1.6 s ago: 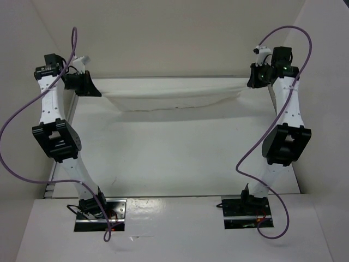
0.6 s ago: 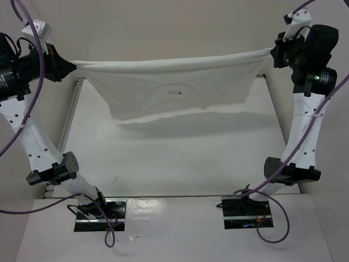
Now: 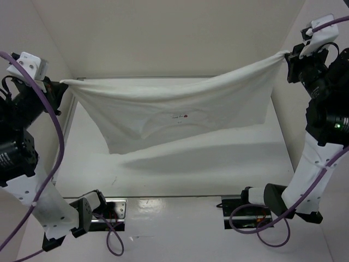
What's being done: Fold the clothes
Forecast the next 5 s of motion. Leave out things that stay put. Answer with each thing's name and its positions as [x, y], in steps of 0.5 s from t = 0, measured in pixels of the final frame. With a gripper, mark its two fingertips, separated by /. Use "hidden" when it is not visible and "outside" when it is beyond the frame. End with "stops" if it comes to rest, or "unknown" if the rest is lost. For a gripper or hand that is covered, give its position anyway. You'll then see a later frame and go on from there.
white tank top: [180, 108] [178, 110] [175, 112] [173, 114] [172, 121] [171, 106] [169, 100] [171, 123] [173, 142] [174, 143] [175, 137]
robot's left gripper: [67, 82]/[67, 82] [63, 86]/[63, 86] [63, 84]/[63, 84] [55, 78]/[55, 78] [63, 84]/[63, 84] [67, 76]/[67, 76] [69, 84]/[69, 84] [77, 103]/[77, 103] [78, 103]/[78, 103] [101, 117]/[101, 117] [113, 97]/[113, 97]
robot's right gripper: [288, 53]/[288, 53] [287, 61]/[287, 61] [279, 62]/[279, 62] [286, 54]/[286, 54] [275, 74]/[275, 74] [268, 65]/[268, 65] [264, 67]/[264, 67] [264, 87]/[264, 87] [254, 92]/[254, 92] [240, 109]/[240, 109] [232, 100]/[232, 100]

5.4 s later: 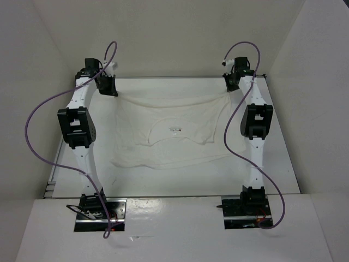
white tank top: [176, 131] [178, 124] [178, 124] [178, 124] [178, 124] [178, 124] [175, 124] stops
robot's left gripper: [117, 95]/[117, 95] [107, 88]/[117, 87] [125, 112]/[134, 114] [120, 132]/[130, 133] [125, 136]/[134, 137] [124, 140]/[133, 140] [111, 138]/[121, 138] [110, 129]/[119, 130] [125, 141]/[130, 141] [126, 138]/[133, 139] [112, 134]/[125, 139]
robot's right gripper: [228, 90]/[228, 90] [225, 84]/[236, 82] [216, 106]/[226, 102] [218, 127]/[229, 121] [219, 124]/[230, 119] [224, 125]/[235, 120] [223, 126]/[234, 121] [220, 127]/[231, 121] [209, 127]/[217, 121] [206, 129]/[215, 122] [203, 136]/[211, 126]

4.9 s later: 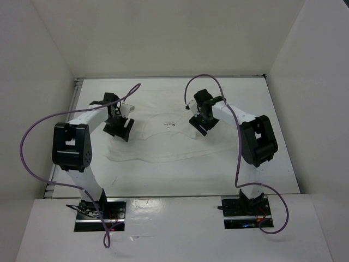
robot's left gripper: [116, 136]/[128, 140] [107, 134]/[121, 139] [107, 135]/[120, 141] [107, 136]/[120, 142] [106, 138]/[120, 143] [106, 138]/[120, 143] [106, 138]/[120, 143] [106, 139]/[120, 144] [110, 138]/[124, 144] [125, 132]/[137, 140] [129, 129]/[140, 137]
robot's right gripper: [204, 135]/[212, 126] [201, 138]/[207, 127] [199, 136]/[204, 125] [196, 137]/[201, 126] [197, 141]/[200, 130] [197, 140]/[200, 131] [197, 139]/[199, 133] [197, 135]/[197, 133] [197, 135]/[197, 135] [201, 134]/[201, 134] [201, 134]/[201, 134]

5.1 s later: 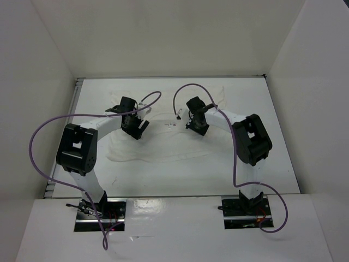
robot's left gripper: [129, 130]/[140, 137] [132, 132]/[142, 140] [134, 133]/[143, 141] [135, 133]/[143, 141] [136, 135]/[141, 140] [137, 134]/[140, 138] [138, 136]/[139, 137] [139, 131]/[139, 132] [137, 126]/[138, 127] [132, 125]/[139, 133] [137, 126]/[144, 136]
robot's right gripper: [202, 134]/[202, 134] [202, 134]/[202, 134] [202, 134]/[202, 134] [202, 134]/[202, 134] [202, 134]/[202, 134] [202, 134]/[202, 134] [202, 134]/[202, 134] [205, 129]/[205, 129] [206, 120]/[206, 120] stops

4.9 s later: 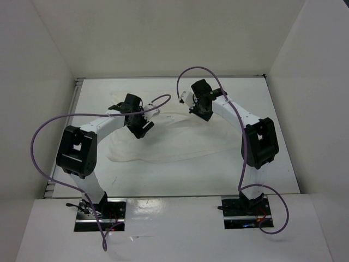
robot's left gripper: [136, 127]/[143, 136] [139, 127]/[146, 136] [139, 130]/[146, 139] [141, 131]/[145, 136] [141, 133]/[144, 136] [141, 131]/[144, 135] [142, 133]/[143, 135] [143, 131]/[143, 132] [140, 132]/[141, 133] [140, 129]/[140, 129] [139, 125]/[139, 125]

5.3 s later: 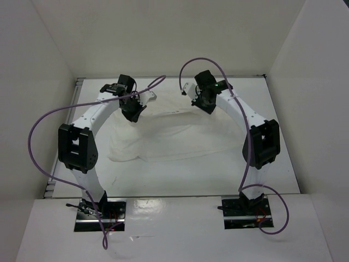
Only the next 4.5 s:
white tank top: [174, 125] [174, 126] [174, 129] [174, 133] stops
robot's left gripper: [137, 121]/[137, 121] [133, 121]/[133, 121] [132, 133]/[132, 133] [133, 151]/[133, 151] [135, 156]/[136, 158] [134, 152]/[139, 160] [115, 113]/[126, 115] [108, 107]/[120, 107] [109, 110]/[120, 109] [115, 112]/[115, 112]
robot's right gripper: [208, 111]/[208, 111] [211, 108]/[211, 108] [212, 116]/[212, 116] [213, 137]/[213, 137] [214, 145]/[214, 143] [211, 148]/[215, 138] [219, 111]/[229, 107] [220, 102]/[230, 100] [220, 106]/[226, 105] [220, 105]/[226, 105]

